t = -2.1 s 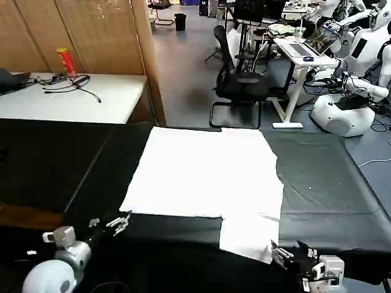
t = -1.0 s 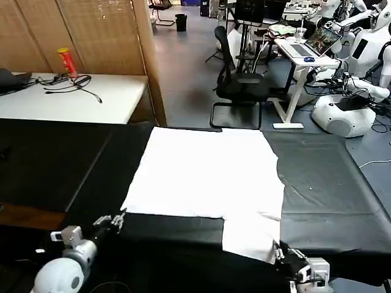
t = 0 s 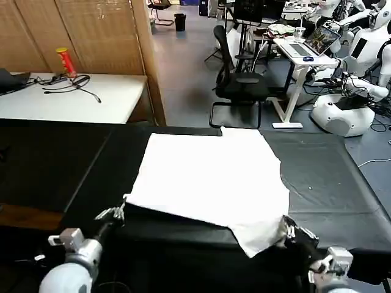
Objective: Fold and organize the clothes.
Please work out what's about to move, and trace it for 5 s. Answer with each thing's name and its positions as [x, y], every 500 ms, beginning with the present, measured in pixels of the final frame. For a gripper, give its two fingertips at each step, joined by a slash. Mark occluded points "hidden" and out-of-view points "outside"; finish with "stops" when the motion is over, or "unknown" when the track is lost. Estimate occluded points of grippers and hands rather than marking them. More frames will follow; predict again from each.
white T-shirt: [216, 183] [212, 171] [210, 166] [210, 165] [211, 165] [210, 165] [209, 170] [210, 183] [209, 187] stops
robot's left gripper: [127, 200]/[127, 200] [130, 183]/[130, 183] [135, 173]/[135, 173] [130, 169]/[149, 170] [129, 172]/[147, 173] [136, 186]/[141, 186] [133, 191]/[133, 191] [126, 203]/[129, 204] [114, 212]/[136, 217] [118, 167]/[137, 165] [132, 150]/[148, 149]
robot's right gripper: [284, 199]/[284, 199] [276, 171]/[276, 171] [272, 161]/[272, 161] [261, 165]/[279, 166] [270, 186]/[290, 184] [277, 192]/[282, 191] [286, 202]/[286, 201] [283, 219]/[291, 218] [273, 212]/[296, 209] [267, 152]/[287, 151] [258, 141]/[275, 140]

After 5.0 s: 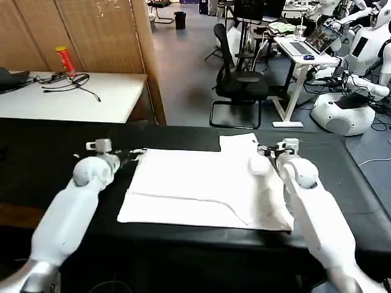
white T-shirt: [209, 187] [209, 187] [209, 187] [209, 186] [208, 187] [207, 194] stops
robot's left gripper: [132, 150]/[148, 149] [137, 148]/[153, 146] [146, 150]/[148, 150] [146, 146]/[148, 146] [144, 147]/[145, 147] [136, 166]/[137, 166] [135, 187]/[136, 187] [127, 181]/[146, 186] [132, 175]/[150, 176] [143, 178]/[144, 178] [143, 172]/[143, 172]
robot's right gripper: [258, 141]/[275, 140] [253, 143]/[269, 143] [257, 145]/[258, 145] [259, 137]/[259, 137] [268, 144]/[268, 144] [275, 166]/[275, 166] [272, 187]/[272, 187] [265, 182]/[285, 178] [270, 166]/[289, 166] [275, 171]/[277, 171] [276, 167]/[276, 167]

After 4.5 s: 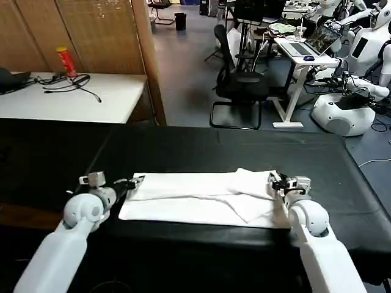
white T-shirt: [207, 199] [207, 196] [208, 193] [207, 193] [207, 193] [200, 192] [164, 187] [170, 188] [181, 189] [189, 189] [189, 190]
robot's left gripper: [143, 178]/[144, 178] [143, 172]/[143, 172] [130, 166]/[147, 166] [122, 176]/[139, 174] [135, 184]/[139, 184] [141, 187]/[141, 187] [103, 169]/[103, 169] [114, 177]/[114, 177] [177, 180]/[177, 180] [211, 176]/[211, 176] [209, 179]/[228, 181]
robot's right gripper: [275, 171]/[277, 171] [276, 167]/[276, 167] [272, 169]/[291, 170] [275, 167]/[296, 167] [283, 164]/[306, 164] [286, 159]/[310, 160] [287, 160]/[311, 162] [292, 168]/[316, 170] [301, 179]/[327, 182] [297, 181]/[323, 184] [290, 181]/[314, 183]

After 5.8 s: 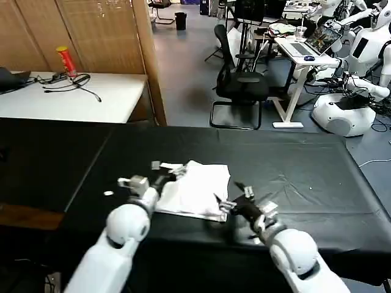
white T-shirt: [189, 190] [189, 190] [189, 190] [189, 190] [188, 190] [171, 185] [142, 176] [112, 167] [132, 178] [150, 188] [158, 189]
robot's left gripper: [179, 155]/[198, 158] [148, 162]/[167, 165] [143, 167]/[162, 168] [150, 178]/[165, 174] [159, 178]/[159, 178] [151, 171]/[151, 171] [100, 146]/[100, 146] [122, 154]/[122, 154] [177, 170]/[197, 177] [162, 165]/[183, 171] [144, 162]/[166, 167]
robot's right gripper: [213, 191]/[232, 180] [219, 201]/[237, 192] [235, 201]/[256, 195] [244, 187]/[266, 184] [247, 185]/[269, 183] [251, 182]/[273, 180] [248, 179]/[270, 177] [247, 183]/[269, 181] [228, 190]/[248, 189] [183, 198]/[202, 194] [182, 194]/[183, 194]

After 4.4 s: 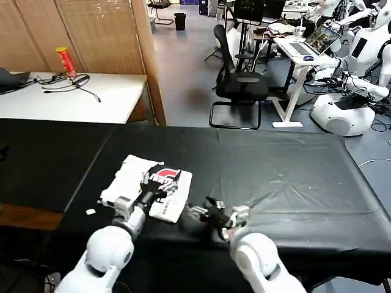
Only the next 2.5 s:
white T-shirt: [148, 187] [157, 189] [171, 190] [201, 192] stops
robot's left gripper: [164, 165]/[185, 172] [148, 162]/[169, 167] [133, 163]/[154, 167] [124, 168]/[146, 170] [122, 174]/[144, 176] [114, 193]/[137, 194]
robot's right gripper: [191, 198]/[209, 194] [182, 195]/[183, 195] [199, 194]/[199, 194] [236, 193]/[255, 188] [245, 183]/[266, 178] [263, 193]/[287, 188]

